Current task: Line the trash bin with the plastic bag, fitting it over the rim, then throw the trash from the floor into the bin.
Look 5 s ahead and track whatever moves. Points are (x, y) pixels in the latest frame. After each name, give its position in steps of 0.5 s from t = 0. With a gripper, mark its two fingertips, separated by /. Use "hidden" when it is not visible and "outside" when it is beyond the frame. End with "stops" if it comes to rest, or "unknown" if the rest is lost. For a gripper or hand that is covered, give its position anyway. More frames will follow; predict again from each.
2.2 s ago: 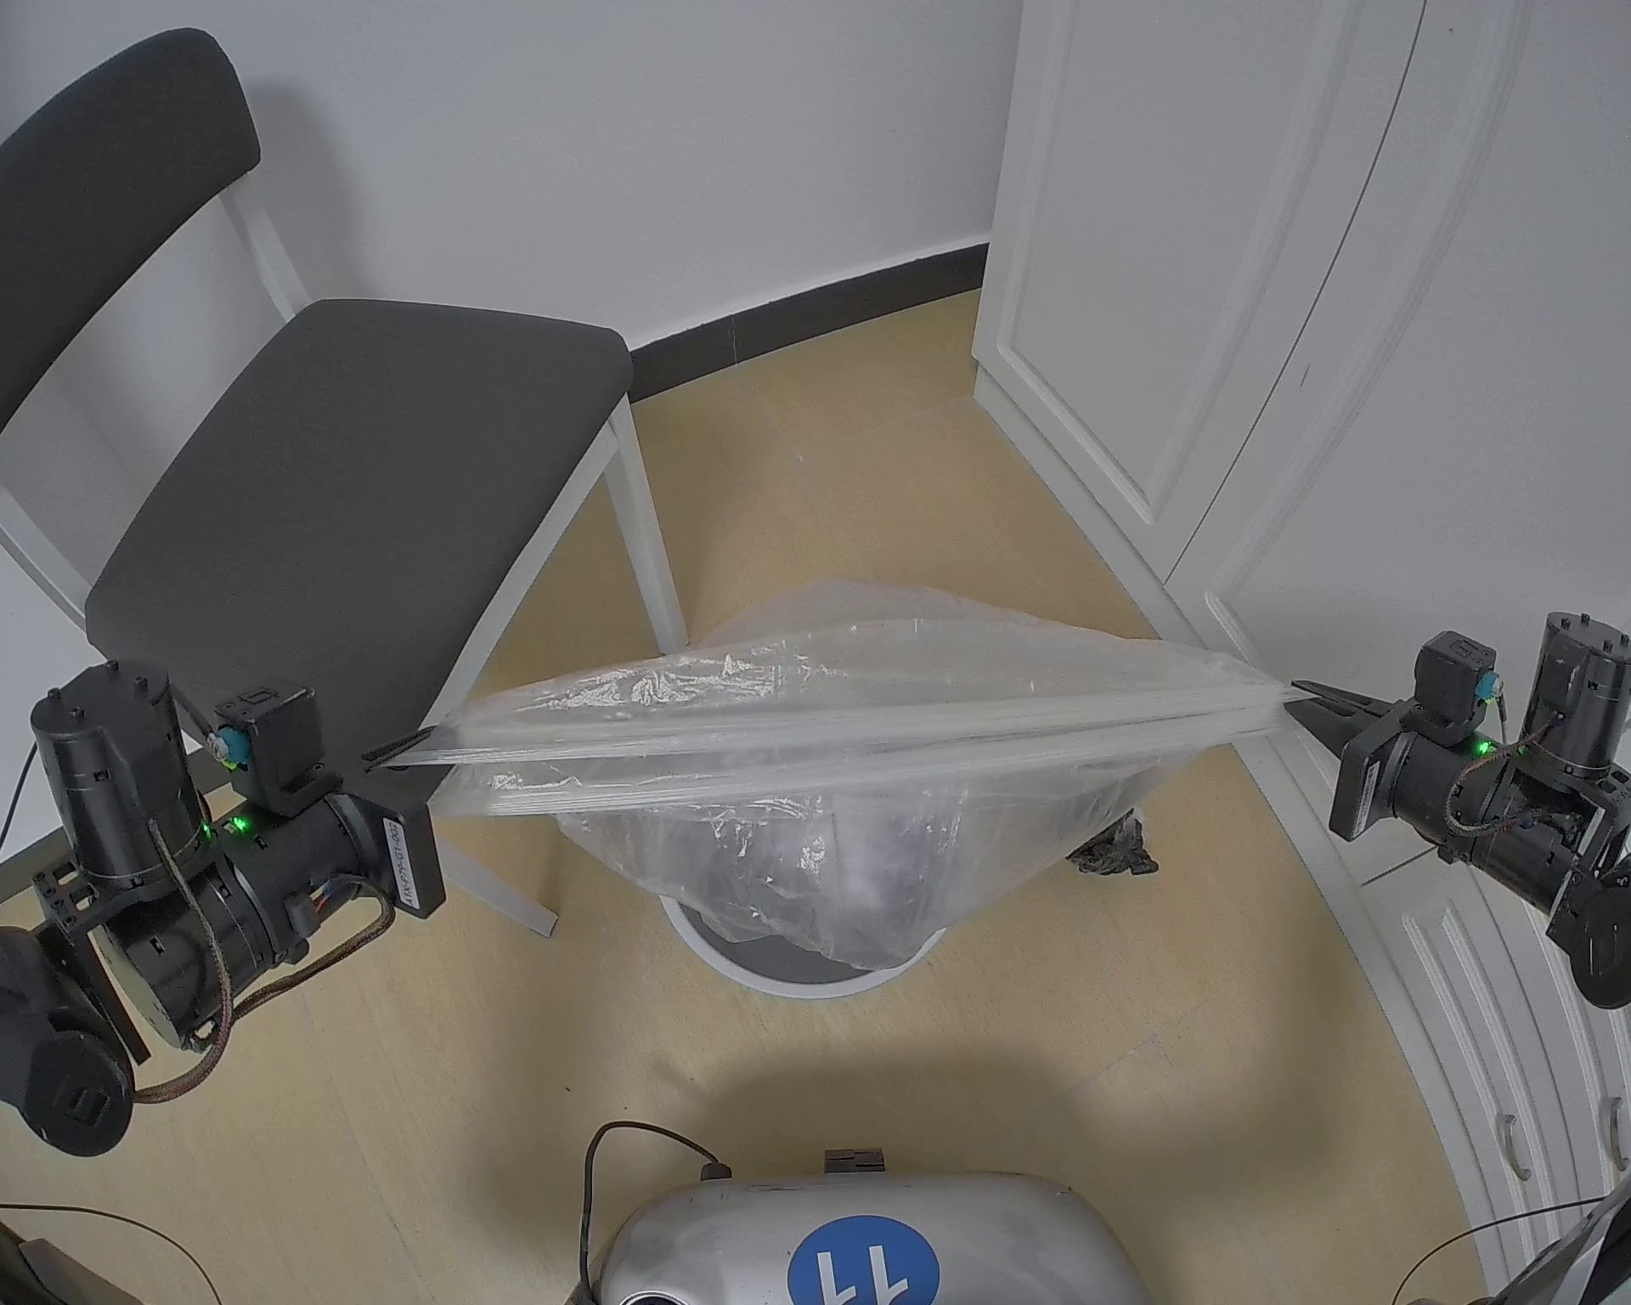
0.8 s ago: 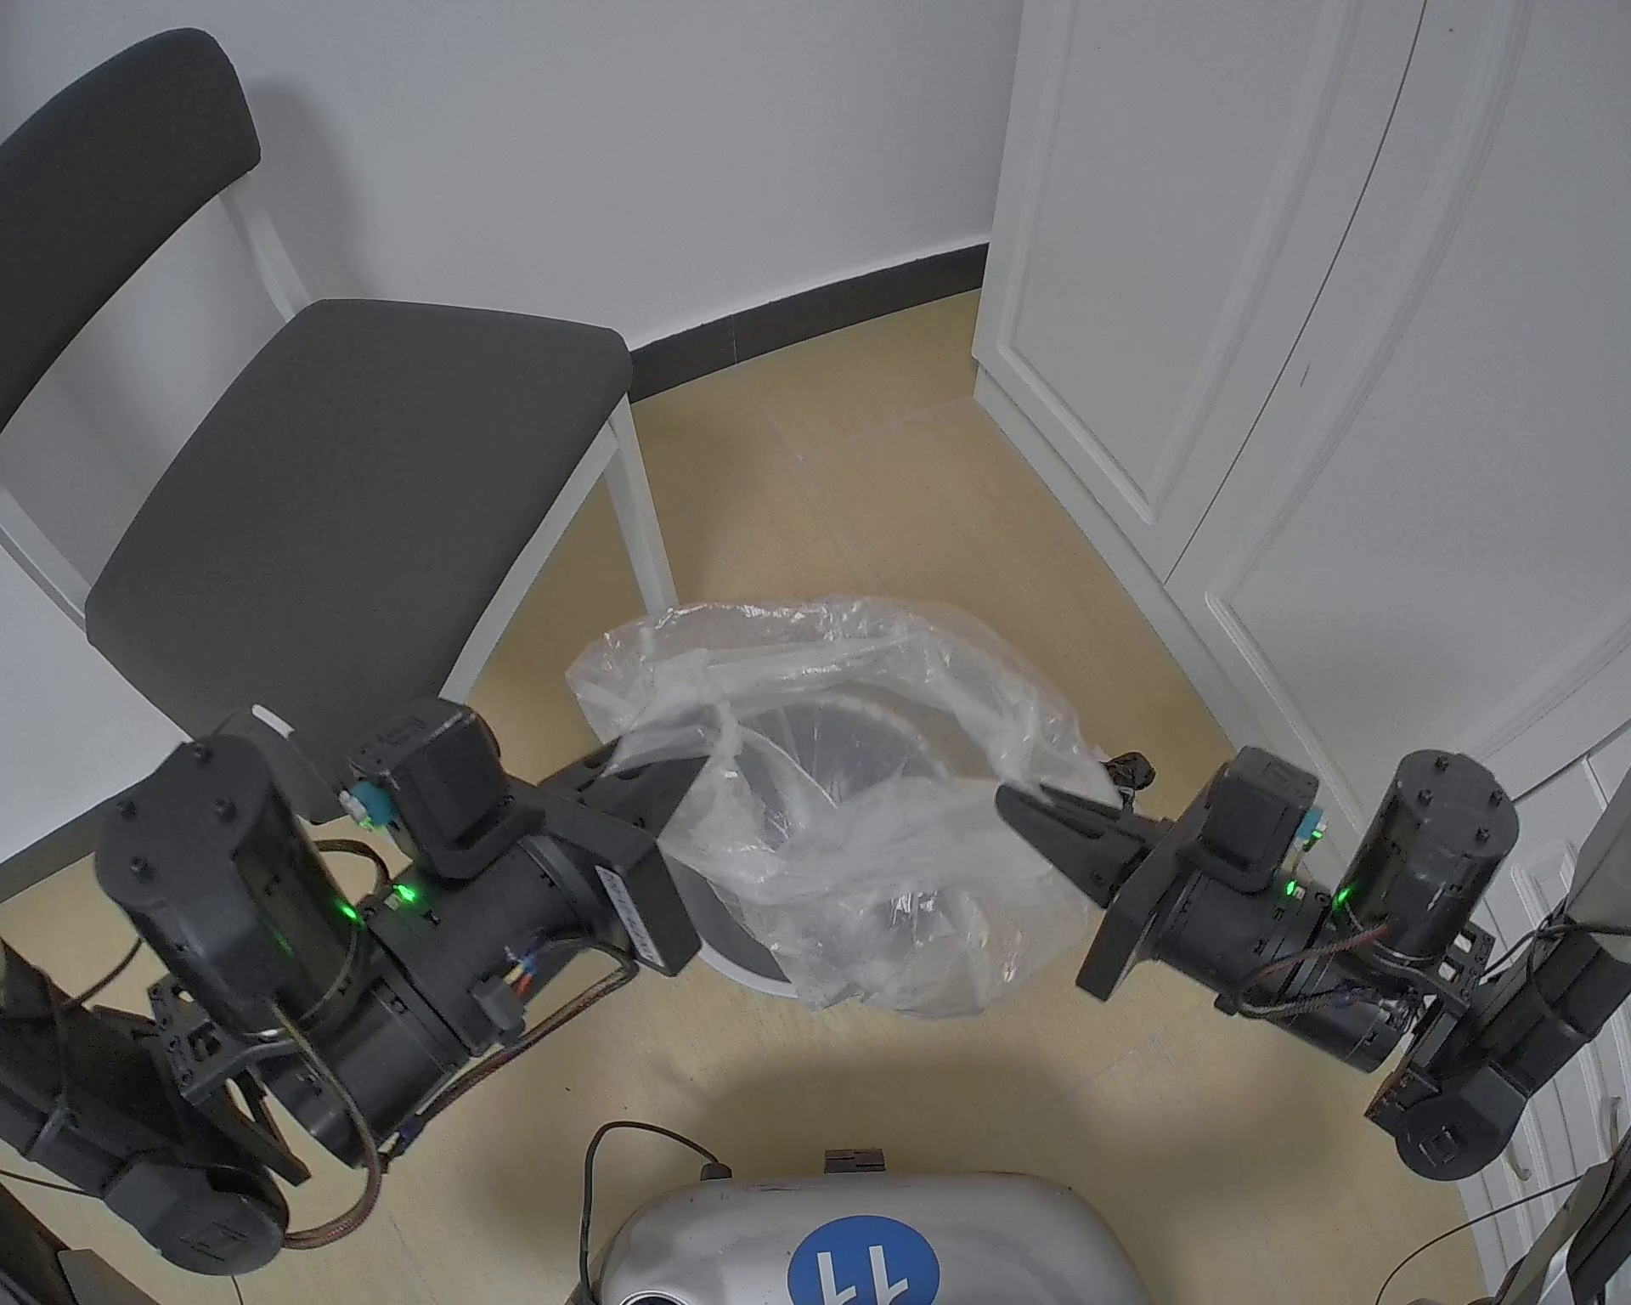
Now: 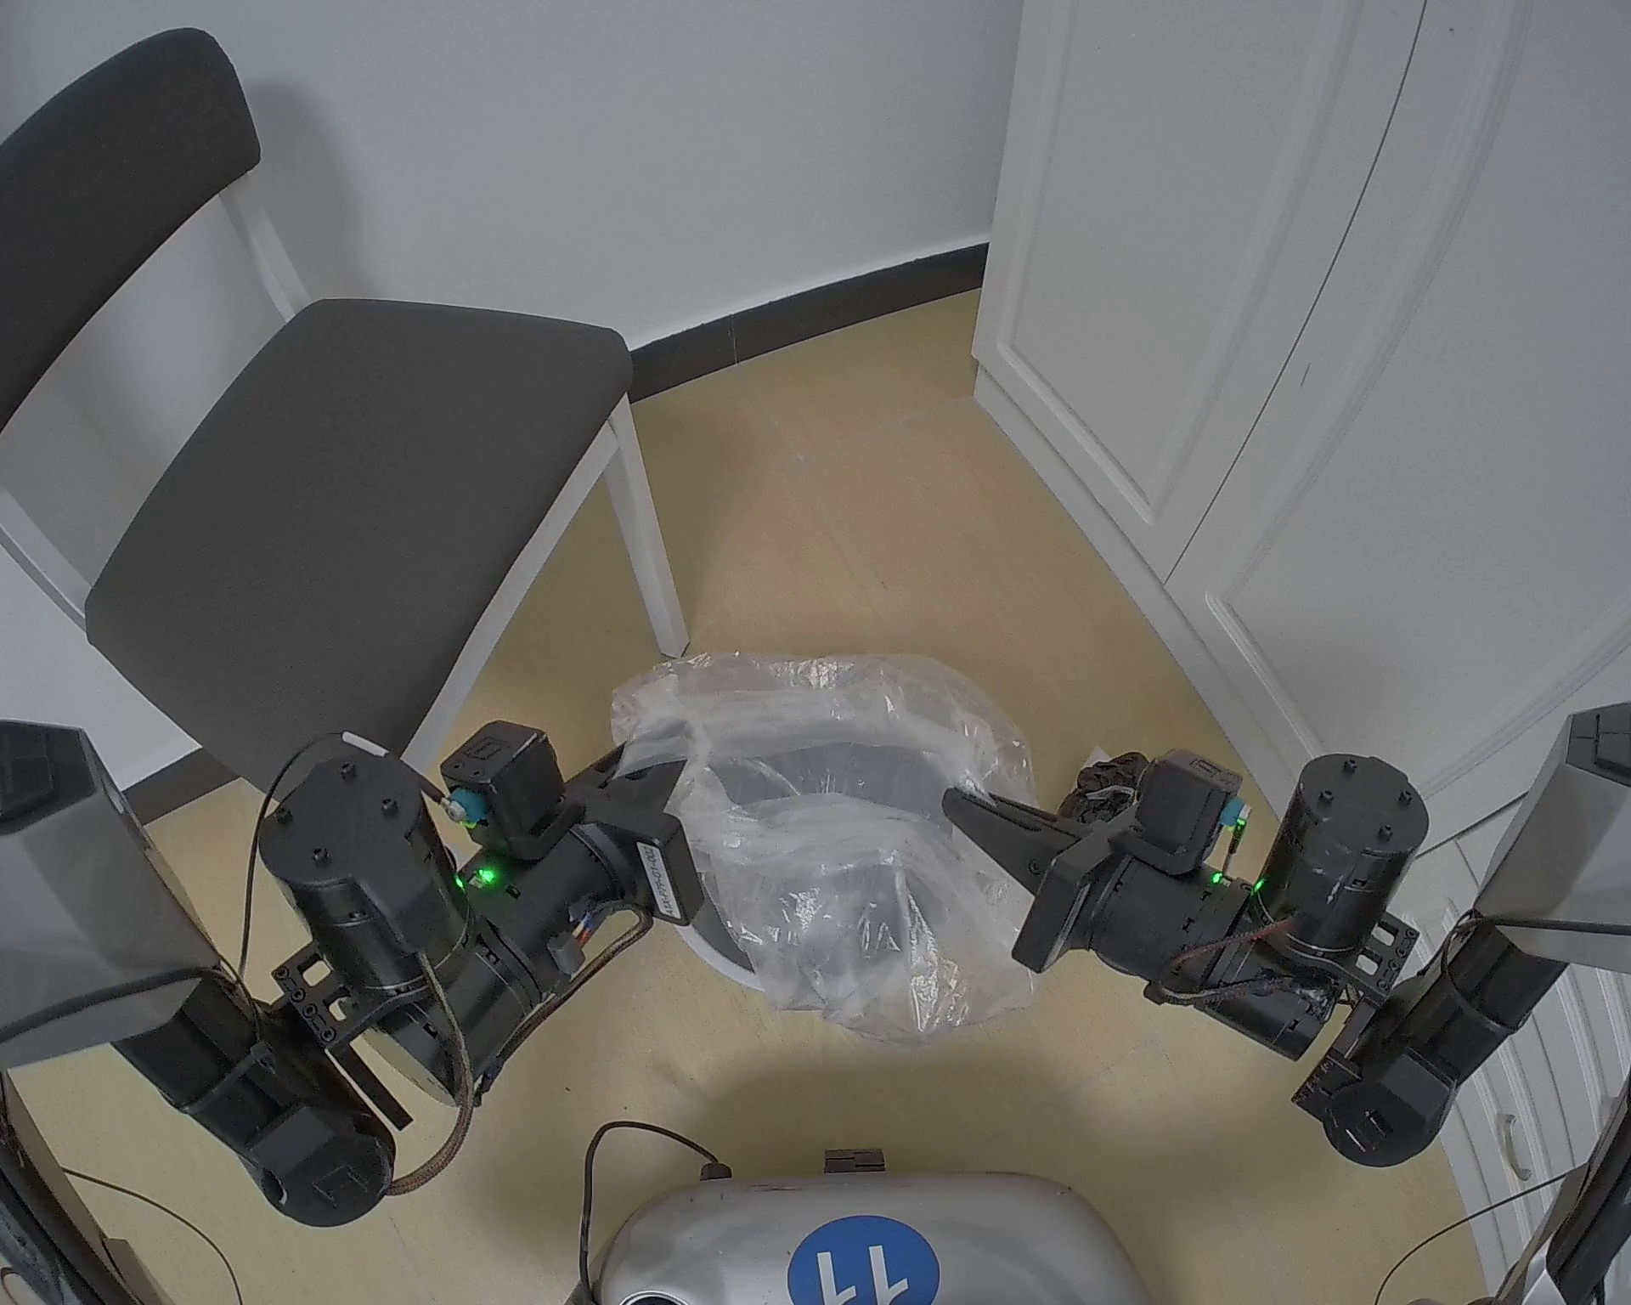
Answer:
clear plastic bag: (838, 831) (829, 816) (823, 777) (821, 785) (804, 777) (786, 787) (815, 808) (823, 800) (815, 724) (826, 693) (843, 768)
robot's left gripper: (675, 727)/(684, 729) (653, 708)/(662, 709) (616, 656)/(625, 656) (618, 729)/(626, 730) (576, 707)/(583, 707) (550, 652)/(557, 652) (646, 711)/(653, 711) (655, 728)/(662, 727) (597, 581)/(605, 579) (598, 566)/(606, 564) (651, 706)/(658, 704)
robot's right gripper: (951, 800)/(957, 798) (935, 766)/(940, 765) (965, 734)/(971, 733) (919, 813)/(924, 812) (894, 826)/(899, 825) (919, 802)/(924, 800) (914, 824)/(920, 823) (922, 832)/(928, 831) (1004, 724)/(1009, 723) (1009, 712)/(1014, 711) (944, 831)/(950, 829)

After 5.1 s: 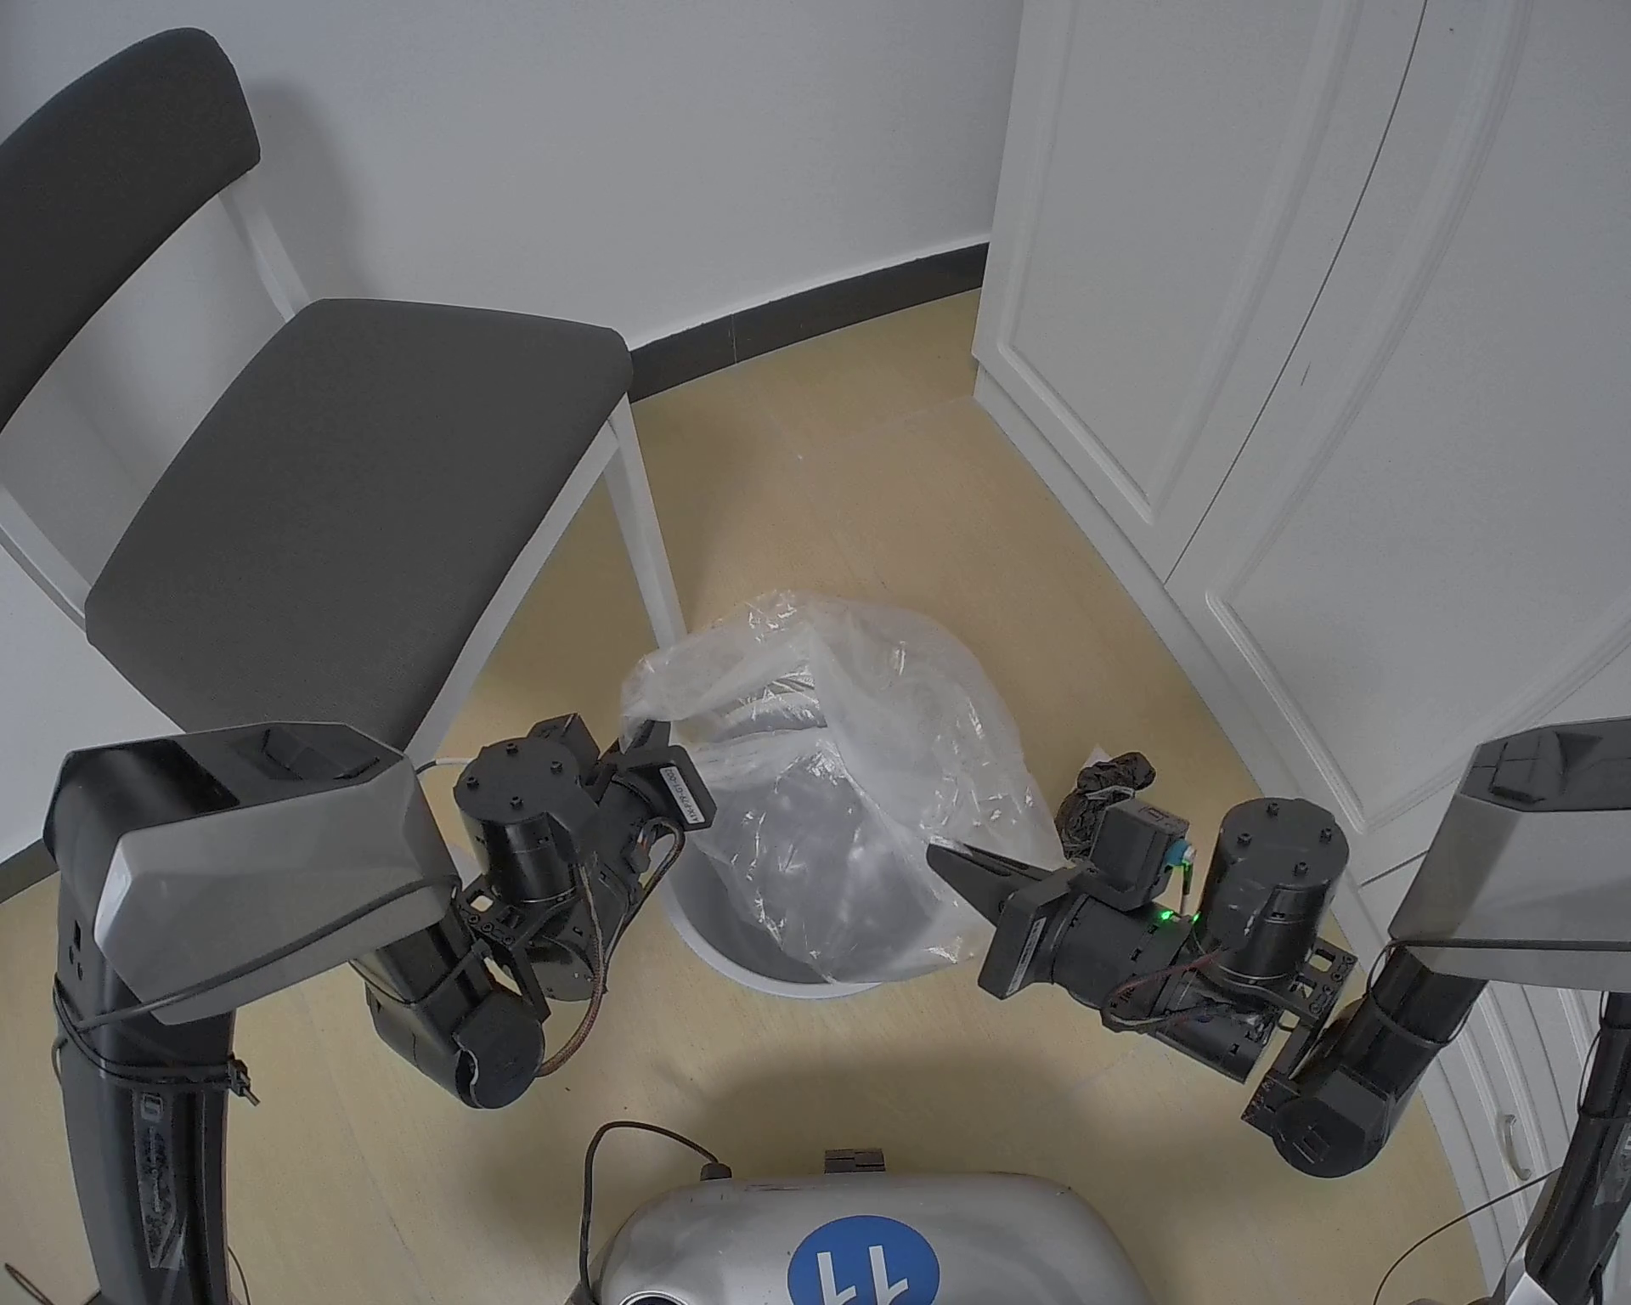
clear plastic bag: (846, 782) (817, 742) (803, 712) (802, 691) (810, 696) (820, 753) (817, 716) (824, 665) (818, 702) (799, 750) (773, 792)
robot's left gripper: (653, 716)/(659, 714) (618, 625)/(625, 623) (573, 520)/(581, 516) (571, 487)/(578, 483) (590, 511)/(597, 507) (635, 623)/(642, 620) (584, 505)/(591, 502) (580, 498)/(587, 494) (588, 578)/(595, 575) (584, 736)/(591, 733) (533, 819)/(540, 818)
robot's right gripper: (935, 850)/(941, 848) (945, 851)/(950, 848) (973, 817)/(979, 814) (1005, 764)/(1010, 761) (1013, 737)/(1019, 735) (986, 806)/(991, 804) (1030, 715)/(1036, 713) (1061, 662)/(1066, 661) (1015, 744)/(1020, 743) (956, 860)/(962, 858) (932, 898)/(938, 896)

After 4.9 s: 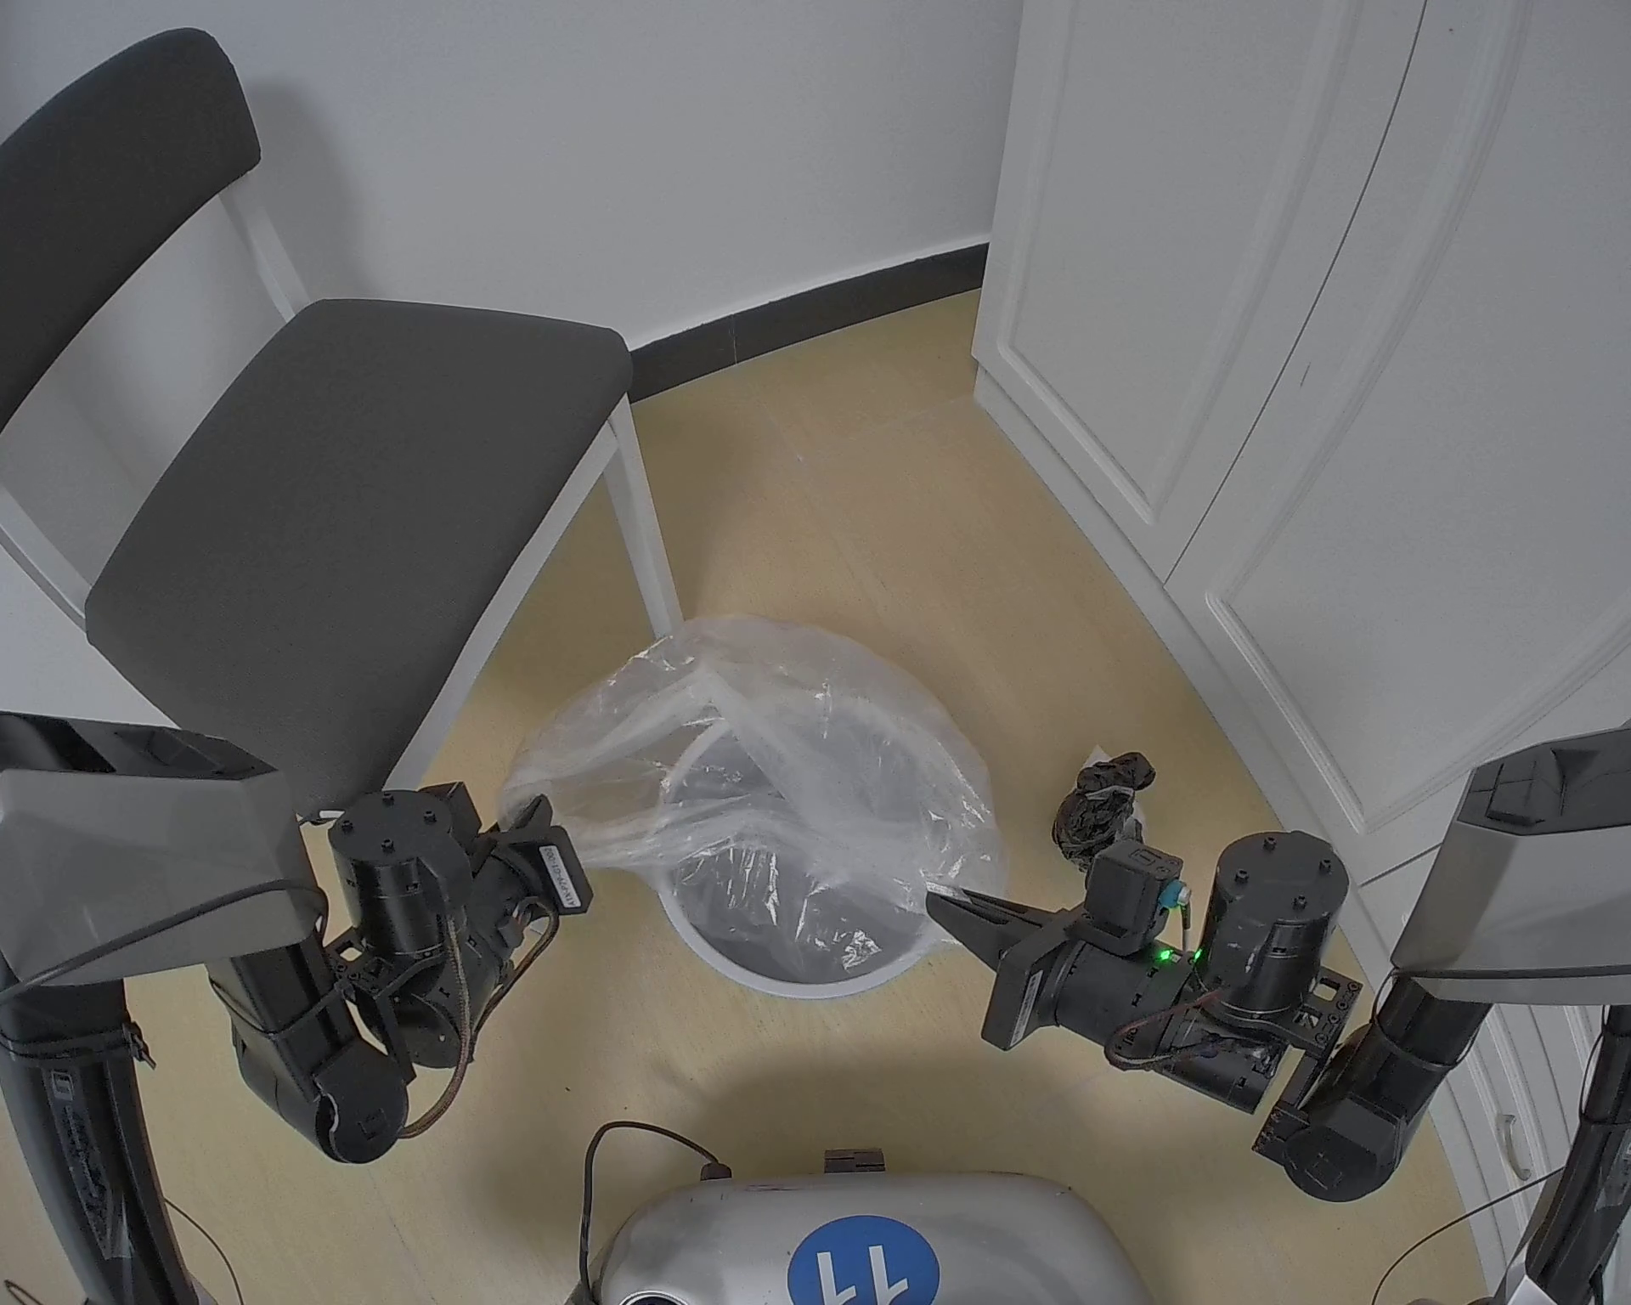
robot's left gripper: (538, 802)/(545, 801) (527, 821)/(534, 820) (526, 798)/(533, 798) (528, 813)/(535, 813) (508, 776)/(515, 776) (522, 804)/(529, 804) (542, 846)/(548, 846) (489, 833)/(496, 832) (486, 821)/(494, 821) (471, 776)/(478, 776) (426, 792)/(433, 792)
robot's right gripper: (934, 898)/(940, 896) (930, 876)/(935, 873) (977, 798)/(982, 797) (1037, 838)/(1043, 837) (1061, 792)/(1067, 791) (1064, 806)/(1070, 804) (1004, 814)/(1009, 815) (1002, 811)/(1008, 812) (1041, 775)/(1048, 776) (1070, 712)/(1077, 714) (1168, 745)/(1174, 744)

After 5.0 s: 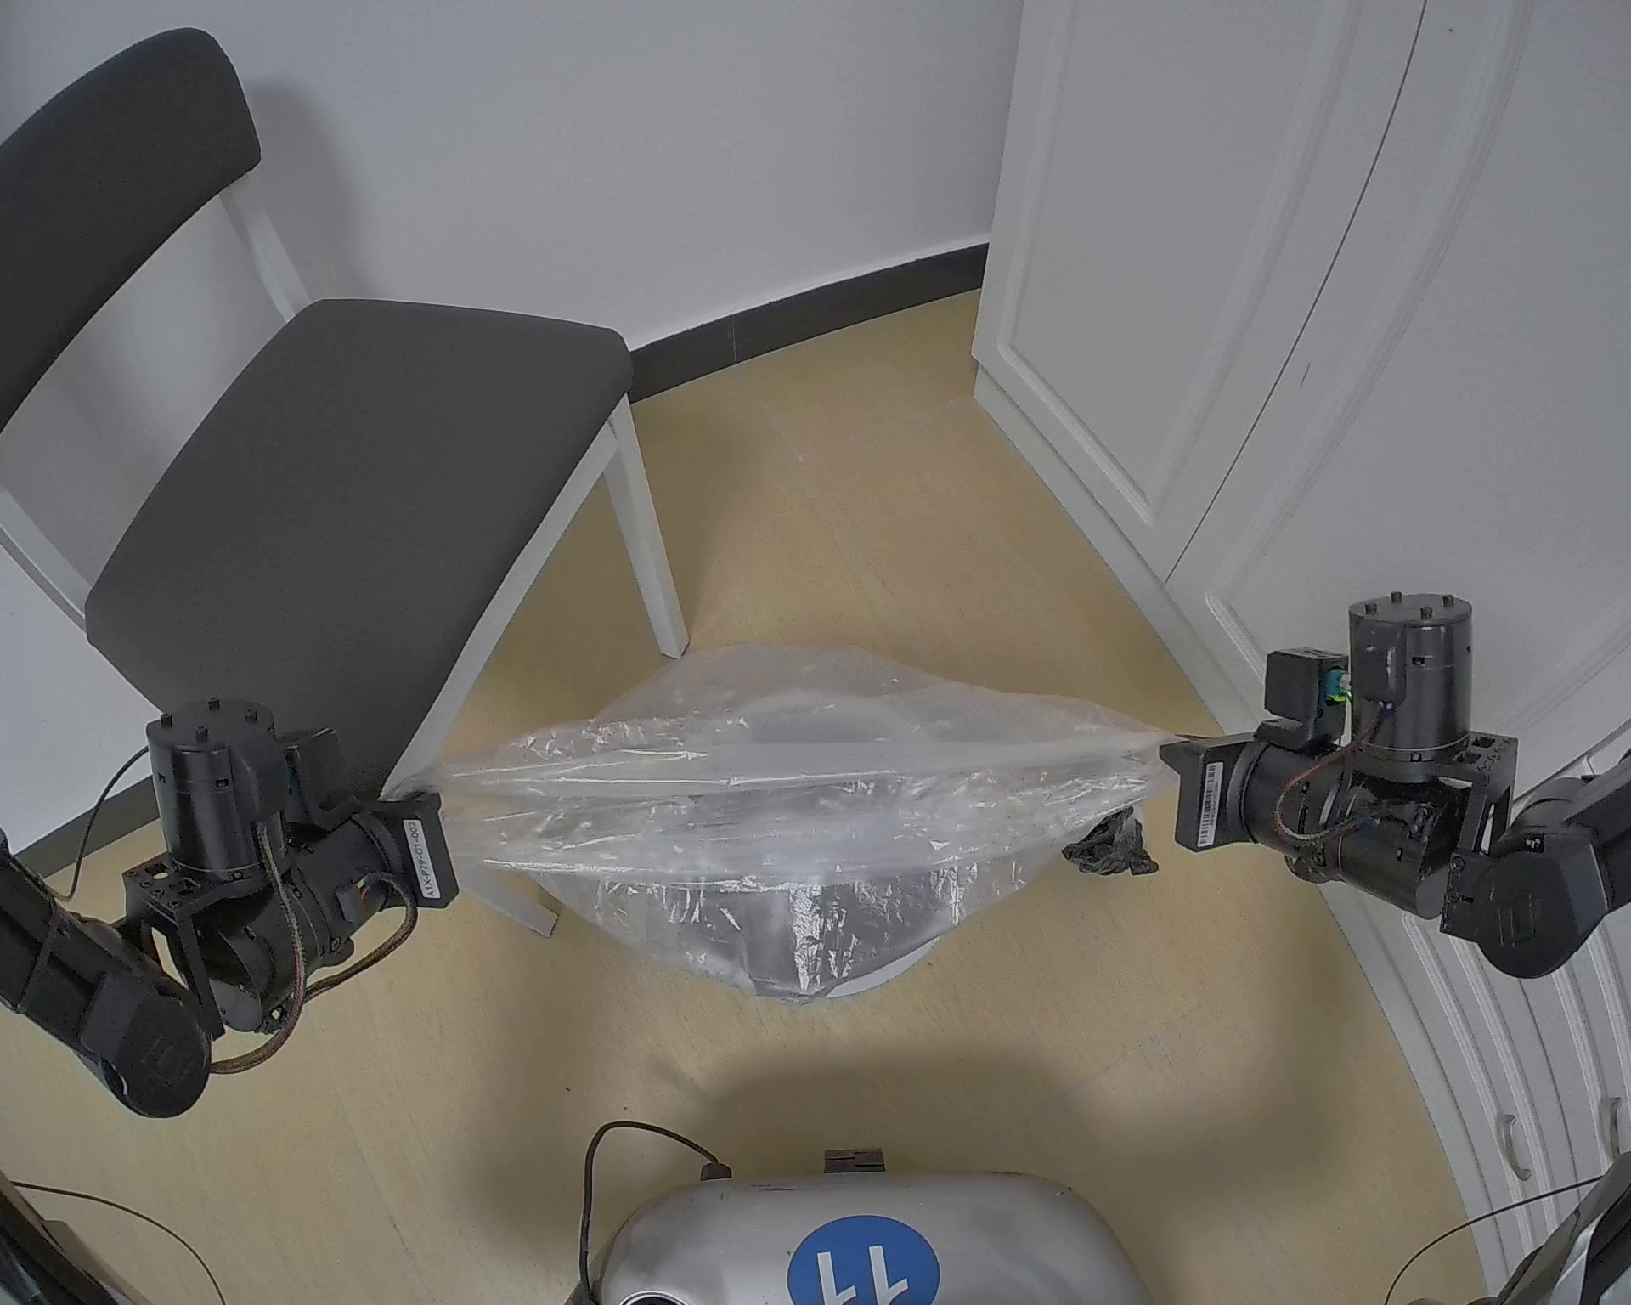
clear plastic bag: (800, 811) (800, 831) (809, 818) (819, 805) (825, 844) (818, 860) (818, 839) (833, 841) (851, 852) stops
robot's left gripper: (426, 792)/(433, 792) (430, 807)/(436, 806) (465, 739)/(472, 737) (529, 747)/(536, 746) (585, 864)/(592, 864) (610, 940)/(617, 942) (597, 810)/(604, 809) (626, 716)/(632, 714) (687, 667)/(693, 664) (708, 682)/(714, 679) (717, 692)/(723, 689)
robot's right gripper: (1168, 745)/(1174, 744) (1179, 798)/(1185, 797) (1146, 689)/(1152, 688) (1103, 702)/(1109, 702) (1077, 792)/(1083, 791) (1055, 876)/(1060, 873) (1007, 905)/(1013, 902) (965, 953)/(970, 949) (988, 1021)/(993, 1016) (997, 1048)/(1002, 1043) (995, 1055)/(999, 1050)

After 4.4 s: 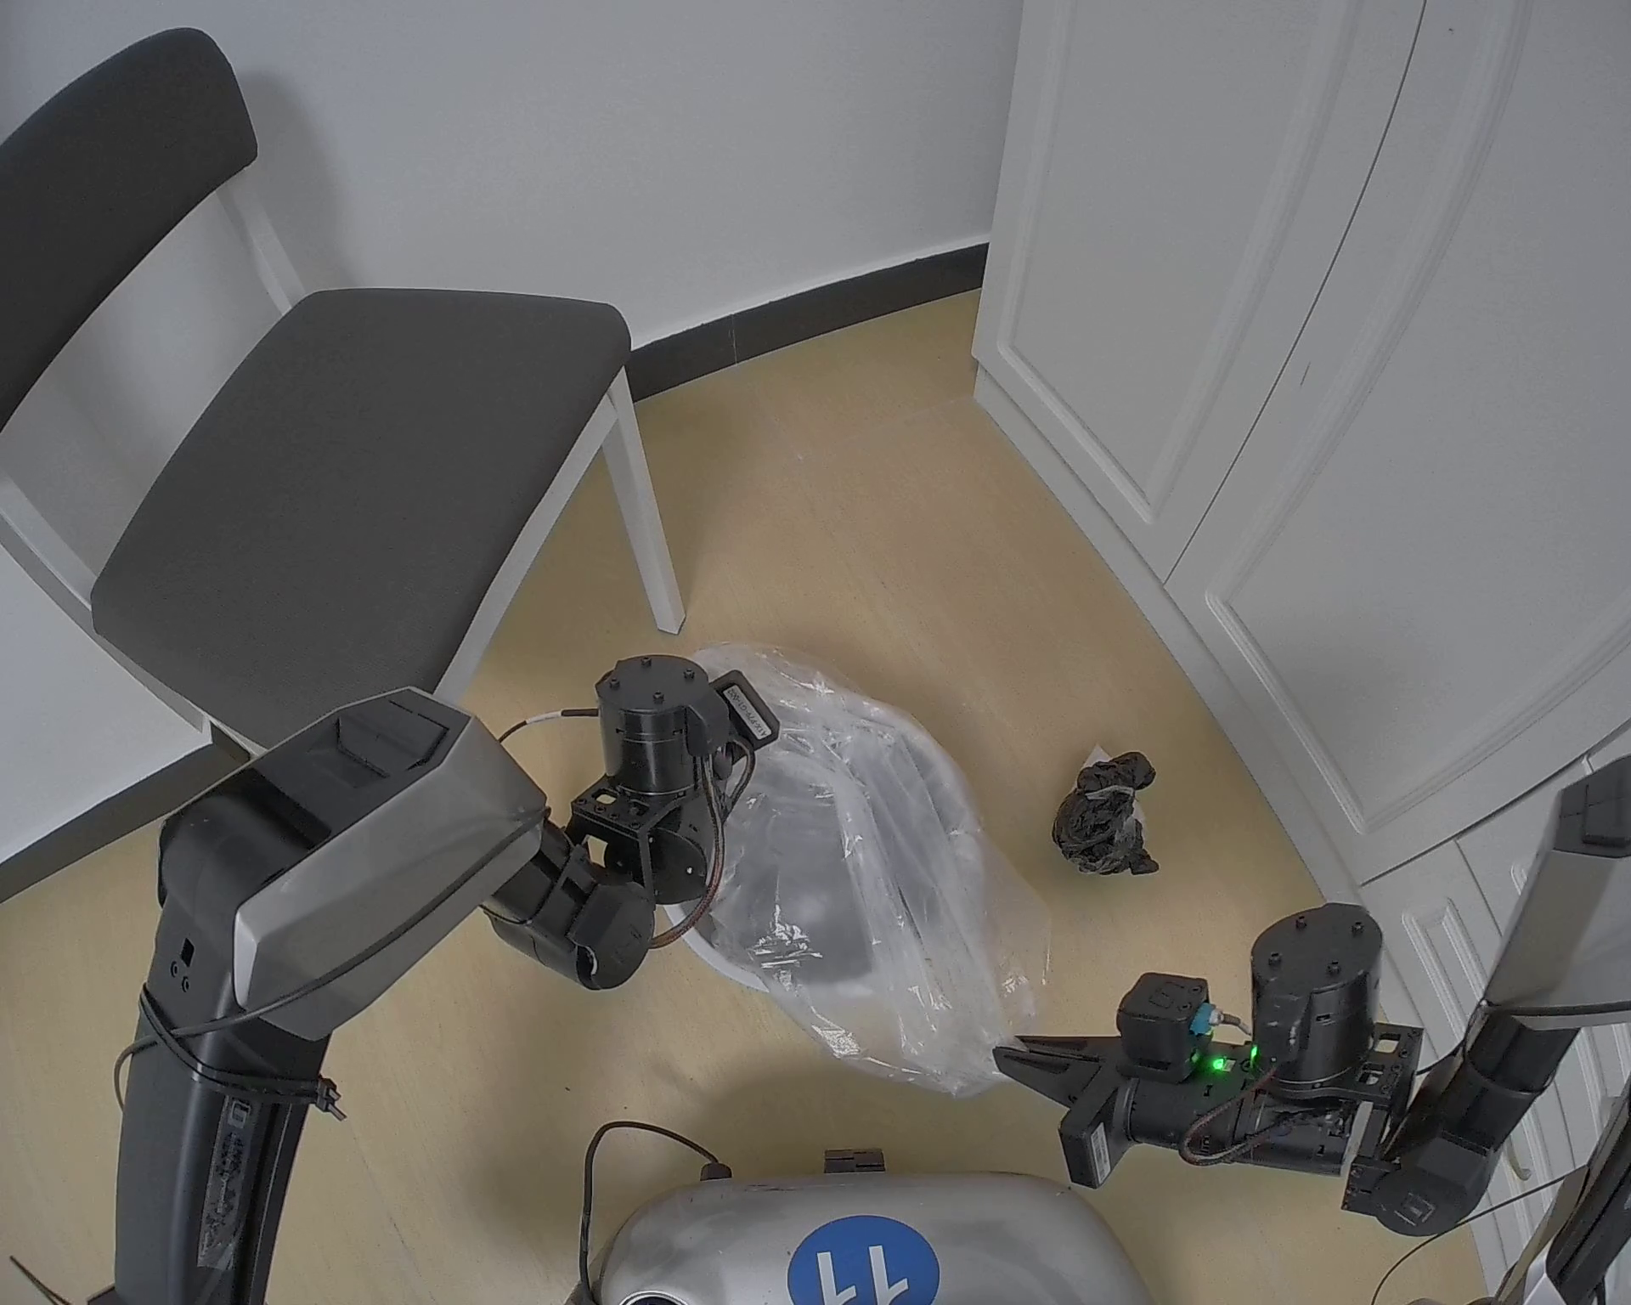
clear plastic bag: (859, 867) (850, 862) (844, 859) (855, 841) (868, 825) (874, 836) (874, 849) (869, 876) (863, 866) (837, 844) (816, 833)
robot's left gripper: (706, 678)/(712, 675) (720, 688)/(726, 685) (672, 697)/(678, 694) (600, 754)/(605, 752) (569, 826)/(575, 824) (562, 891)/(568, 890) (566, 935)/(572, 935) (582, 1009)/(588, 1010) (561, 971)/(568, 971) (540, 906)/(546, 905) (525, 877)/(531, 876)
robot's right gripper: (1002, 1053)/(1007, 1048) (992, 1056)/(997, 1051) (1019, 1025)/(1023, 1021) (1112, 912)/(1117, 908) (1153, 789)/(1159, 786) (1171, 756)/(1176, 755) (1170, 777)/(1174, 776) (1161, 857)/(1165, 854) (1174, 803)/(1179, 801) (1103, 753)/(1108, 752) (1090, 781)/(1168, 763)

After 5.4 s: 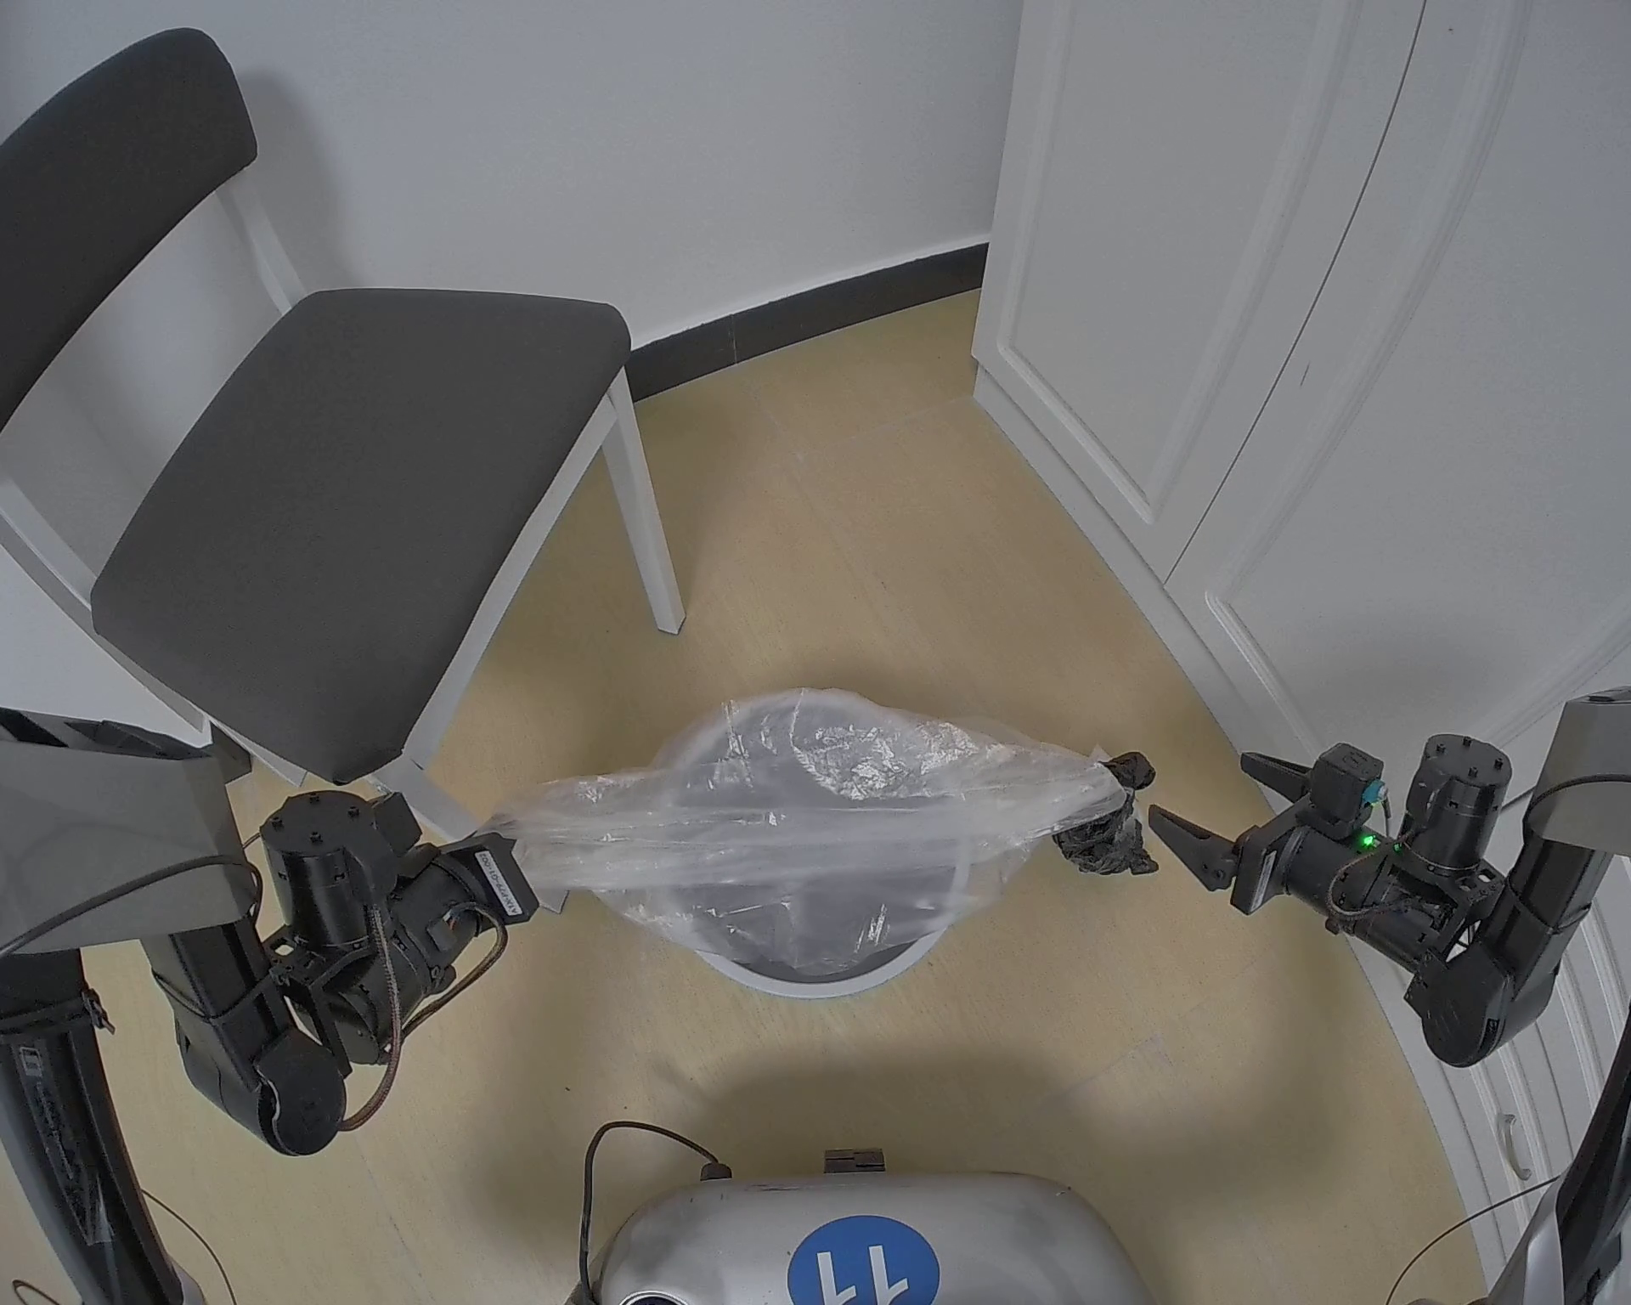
robot's right gripper: (1155, 812)/(1243, 760) (972, 897)/(1088, 820) (813, 937)/(939, 878) (748, 872)/(870, 872) (713, 932)/(834, 925) (708, 958)/(823, 950) (721, 936)/(828, 937) (724, 976)/(849, 936) (846, 964)/(960, 895) (853, 936)/(961, 864) (797, 937)/(886, 843)

